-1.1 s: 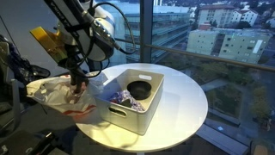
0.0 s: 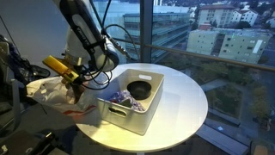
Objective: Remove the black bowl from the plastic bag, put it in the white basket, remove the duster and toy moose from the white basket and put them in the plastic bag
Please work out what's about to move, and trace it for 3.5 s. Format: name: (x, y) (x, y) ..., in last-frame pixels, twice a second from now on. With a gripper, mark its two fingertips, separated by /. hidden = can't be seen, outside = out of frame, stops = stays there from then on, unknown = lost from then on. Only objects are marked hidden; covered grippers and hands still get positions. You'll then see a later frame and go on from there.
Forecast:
gripper: (70, 84)/(69, 83) (76, 92)/(75, 91) (80, 87)/(79, 86) (83, 88)/(75, 85) (80, 84)/(66, 77) (82, 78)/(67, 73) (88, 72)/(72, 69) (89, 70)/(73, 68)

